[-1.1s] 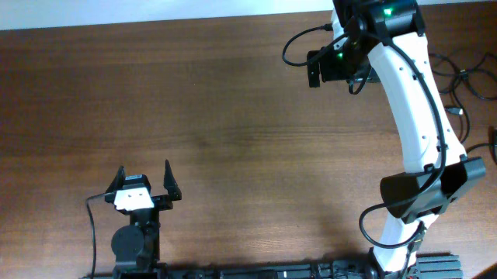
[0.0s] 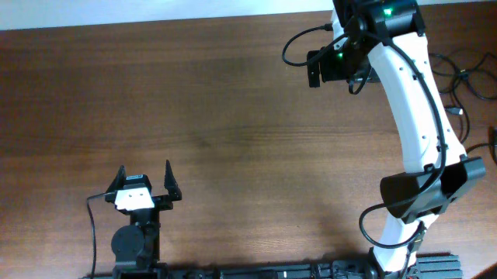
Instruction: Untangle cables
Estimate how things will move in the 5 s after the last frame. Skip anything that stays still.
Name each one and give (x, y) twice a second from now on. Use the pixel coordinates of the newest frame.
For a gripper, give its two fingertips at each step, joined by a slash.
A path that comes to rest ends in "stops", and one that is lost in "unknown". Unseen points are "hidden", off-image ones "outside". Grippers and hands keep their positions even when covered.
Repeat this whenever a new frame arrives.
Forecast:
robot's right gripper: (312, 80)/(354, 77) (311, 81)/(353, 78) (321, 61)/(368, 58) (313, 92)/(354, 88) (311, 99)/(348, 92) (316, 127)/(352, 117) (320, 144)/(355, 133) (334, 149)/(370, 141) (344, 153)/(381, 149) (346, 154)/(387, 147) (348, 153)/(389, 147)

